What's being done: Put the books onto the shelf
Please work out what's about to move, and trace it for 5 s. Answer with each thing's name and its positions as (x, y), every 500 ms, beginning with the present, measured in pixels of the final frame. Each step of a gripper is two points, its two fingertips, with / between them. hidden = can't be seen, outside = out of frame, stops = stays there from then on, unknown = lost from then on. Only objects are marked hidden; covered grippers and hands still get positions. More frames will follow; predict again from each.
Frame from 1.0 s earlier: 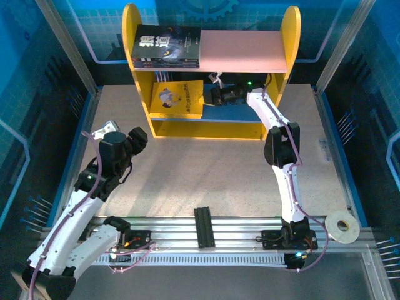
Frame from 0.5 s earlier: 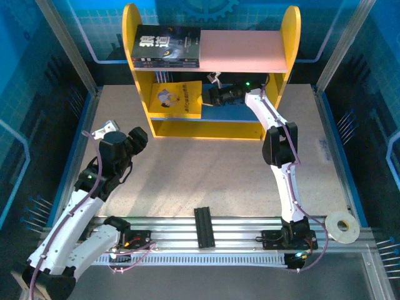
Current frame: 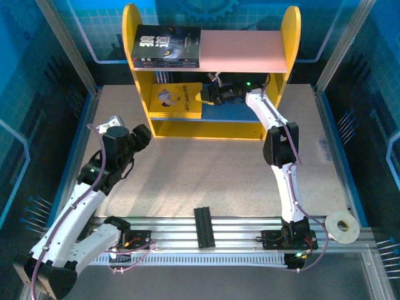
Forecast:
robot's left gripper: (129, 138)/(144, 129) (137, 130)/(152, 123) (155, 125)/(168, 119) (162, 124)/(175, 118) (164, 120)/(176, 113) (165, 117)/(176, 110) (164, 116)/(176, 109) (164, 115)/(175, 108) (165, 115)/(175, 108) (156, 116)/(168, 108) (137, 120)/(151, 113)
robot's right gripper: (196, 99)/(200, 101) (201, 103)/(206, 105) (200, 109)/(205, 109) (197, 110)/(203, 110) (197, 110)/(202, 110) (197, 110)/(202, 110) (197, 110)/(202, 110) (196, 110)/(202, 110) (196, 109)/(202, 109) (197, 109)/(202, 109) (200, 111)/(206, 111)

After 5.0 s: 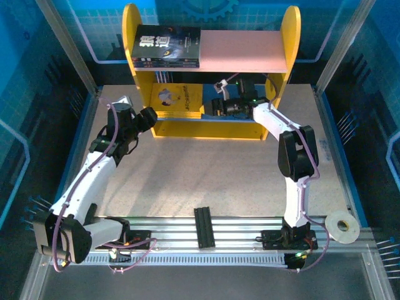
robot's left gripper: (137, 120)/(151, 113) (136, 124)/(150, 116) (134, 125)/(148, 117) (131, 127)/(146, 119) (129, 130)/(146, 122) (122, 118)/(145, 110) (117, 130)/(139, 122) (119, 148)/(141, 142) (125, 142)/(147, 140) stops
robot's right gripper: (200, 111)/(206, 111) (198, 113)/(204, 113) (196, 114)/(201, 114) (200, 116)/(207, 115) (219, 141)/(232, 137) (243, 141)/(261, 136) (270, 136)/(292, 138) (270, 145)/(291, 146) (267, 142)/(287, 143) (259, 144)/(279, 141) (258, 140)/(279, 137)

